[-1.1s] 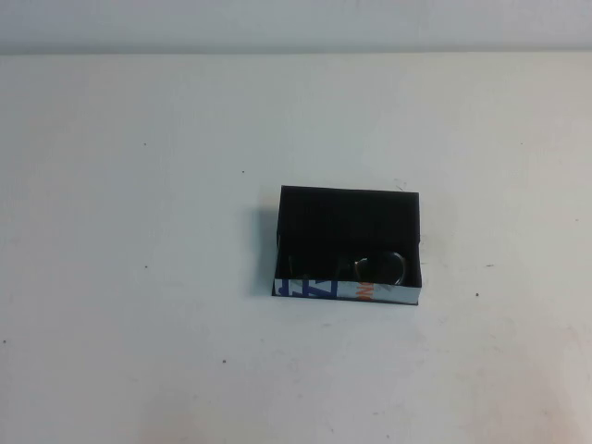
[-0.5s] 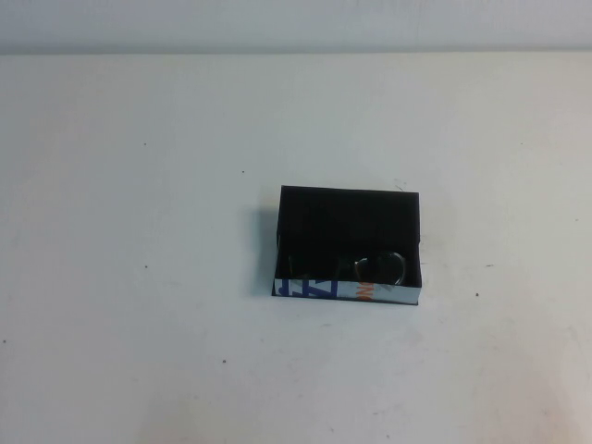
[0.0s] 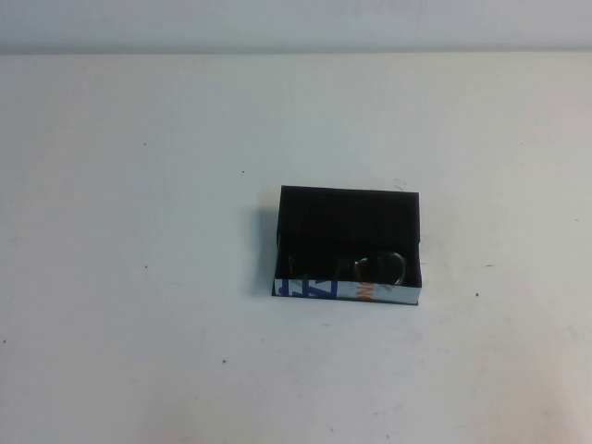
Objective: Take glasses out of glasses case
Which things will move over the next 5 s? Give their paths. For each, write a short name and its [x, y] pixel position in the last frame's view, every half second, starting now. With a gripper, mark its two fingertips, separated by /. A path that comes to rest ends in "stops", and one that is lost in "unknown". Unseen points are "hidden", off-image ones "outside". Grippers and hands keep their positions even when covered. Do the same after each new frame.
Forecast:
black-framed glasses: [347, 269] [347, 269] [347, 269] [348, 273] [349, 277] [349, 278] [350, 280] [351, 283] [353, 288] [353, 290] [355, 276]
black glasses case with printed front: [348, 245] [348, 245] [348, 245] [349, 248] [349, 252] [350, 257] [351, 262] [352, 266] [354, 269] [354, 269] [353, 264]
robot's right gripper: outside outside outside [557, 316]/[557, 316] [434, 296]/[434, 268] [348, 265]/[345, 241] [342, 264]/[341, 242] [345, 270]/[345, 247] [349, 280]/[348, 257] [349, 282]/[350, 259] [348, 295]/[349, 273]

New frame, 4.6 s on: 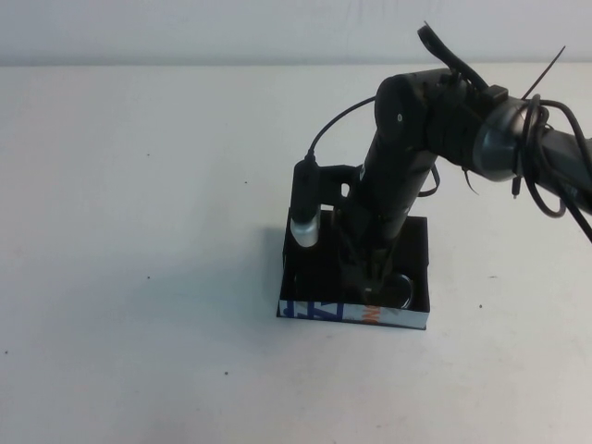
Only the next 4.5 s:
black-framed glasses: [353, 290] [355, 272] [387, 259] [543, 265] [547, 317] stops
black glasses case with printed front: [354, 269] [353, 262] [351, 255] [350, 245] stops
robot's right gripper: [348, 283]/[349, 261] [347, 296]/[348, 274] [361, 234]/[363, 229] [535, 250]/[542, 250] [541, 311]/[549, 311] [563, 234]/outside outside outside outside outside

